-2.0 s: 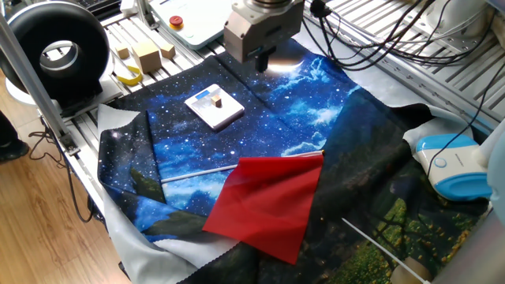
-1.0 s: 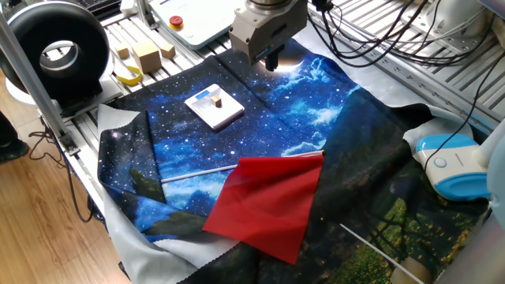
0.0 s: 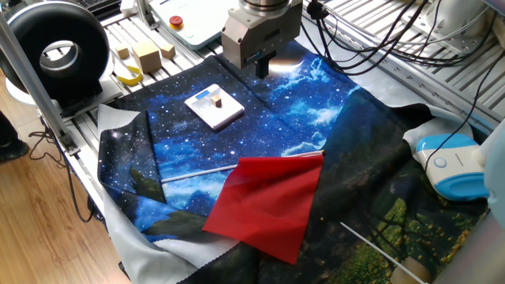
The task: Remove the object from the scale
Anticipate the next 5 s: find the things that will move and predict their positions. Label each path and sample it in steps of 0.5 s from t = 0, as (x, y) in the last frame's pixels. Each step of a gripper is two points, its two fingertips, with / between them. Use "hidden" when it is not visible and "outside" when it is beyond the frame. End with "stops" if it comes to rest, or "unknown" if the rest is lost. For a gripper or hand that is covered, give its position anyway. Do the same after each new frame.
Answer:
gripper: (262, 76)/(265, 74) (260, 77)/(262, 76) (258, 77)/(261, 76) (256, 77)/(258, 76) (254, 77)/(256, 76) (253, 77)/(256, 76) (253, 77)/(256, 76) (254, 78)/(257, 76) (254, 77)/(257, 76) (238, 73)/(240, 72) (229, 76)/(232, 75)

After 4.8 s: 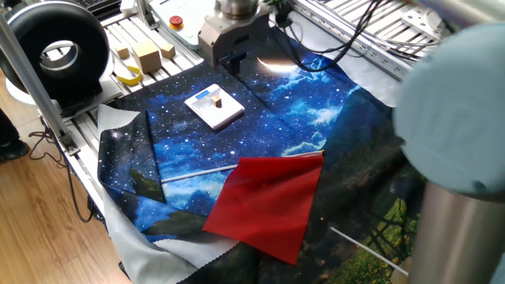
gripper: (233, 74)/(236, 73) (226, 82)/(228, 81) (212, 91)/(214, 90) (198, 94)/(218, 82) (209, 96)/(221, 88) (215, 100)/(221, 96) (217, 102)/(223, 99) (215, 103)/(222, 100) (213, 105)/(226, 98) (212, 103)/(225, 95) (210, 100)/(223, 93)

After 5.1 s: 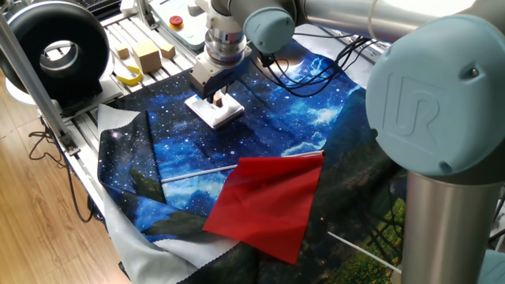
small wooden cube: (217, 100) (217, 100) (219, 100) (221, 99) (221, 95) (223, 84) (232, 77) (240, 71) (261, 81) (279, 90) (287, 95)
gripper: (209, 100)/(222, 93) (209, 101)/(222, 94) (214, 99)/(221, 95) (217, 97)/(220, 96) (218, 95)/(220, 94) (220, 88)/(222, 87) (226, 80)/(228, 79) (239, 73)/(241, 72) (258, 79)/(260, 78) (275, 91)/(277, 90) (284, 96)/(286, 95)

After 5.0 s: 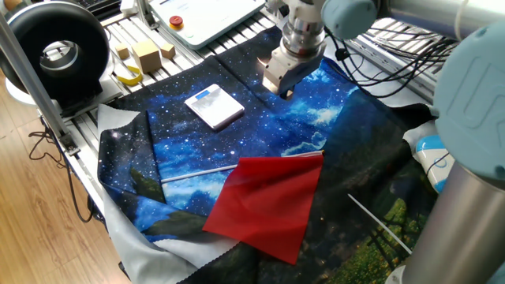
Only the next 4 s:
small wooden cube: (287, 95) (284, 97) (282, 99) (281, 101) stops
gripper: (283, 96)/(285, 95) (280, 98)/(282, 97) (278, 100)/(280, 99) (277, 101)/(279, 100) (276, 102)/(282, 99) (273, 104)/(284, 97) (272, 100)/(283, 92) (259, 82)/(265, 78) (235, 73)/(239, 70)

